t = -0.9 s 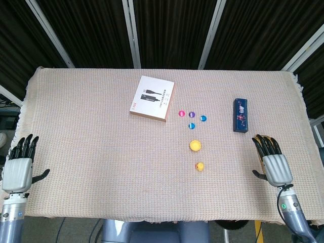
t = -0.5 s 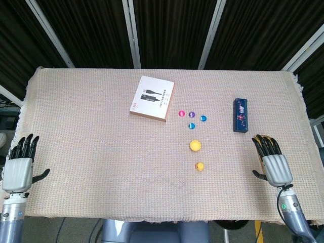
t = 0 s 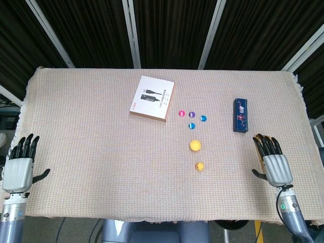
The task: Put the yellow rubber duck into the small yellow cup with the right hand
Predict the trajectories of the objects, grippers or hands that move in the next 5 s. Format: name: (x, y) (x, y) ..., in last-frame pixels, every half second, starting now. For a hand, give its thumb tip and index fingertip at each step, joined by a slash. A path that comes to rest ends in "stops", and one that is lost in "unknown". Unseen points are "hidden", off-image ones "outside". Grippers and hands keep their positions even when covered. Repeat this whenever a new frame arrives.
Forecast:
yellow rubber duck: (199, 166) (199, 166) (199, 166) (199, 166) (199, 166) (200, 165) (200, 164) (200, 157) (194, 152) (188, 148) (189, 145)
right robot hand: (252, 170)/(253, 138) (237, 175)/(231, 147) (212, 180)/(206, 153) (199, 179)/(193, 155) (198, 173)/(193, 155) (198, 170)/(196, 160) (199, 169)/(198, 160) (199, 163)/(198, 153) (193, 157)/(191, 148) (187, 153)/(185, 144) (188, 150)/(186, 141)

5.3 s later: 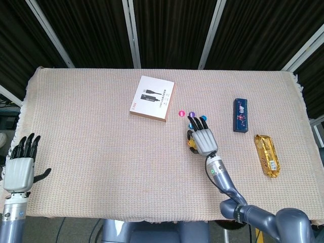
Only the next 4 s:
yellow rubber duck: (192, 143) (196, 141) (199, 141) stops
left robot hand: (51, 169)/(40, 136) (51, 169)/(40, 136) (51, 169)/(41, 136) (52, 169)/(42, 136) (52, 168)/(42, 135) (52, 168)/(42, 135) (52, 168)/(43, 135) (54, 168)/(46, 135) (56, 168)/(50, 135)
right robot hand: (190, 148)/(189, 139) (195, 146)/(193, 137) (197, 145)/(196, 137) (200, 145)/(198, 136) (201, 146)/(199, 137) (201, 147)/(199, 137) (203, 147)/(198, 133) (222, 148)/(214, 122) (246, 156)/(243, 124)

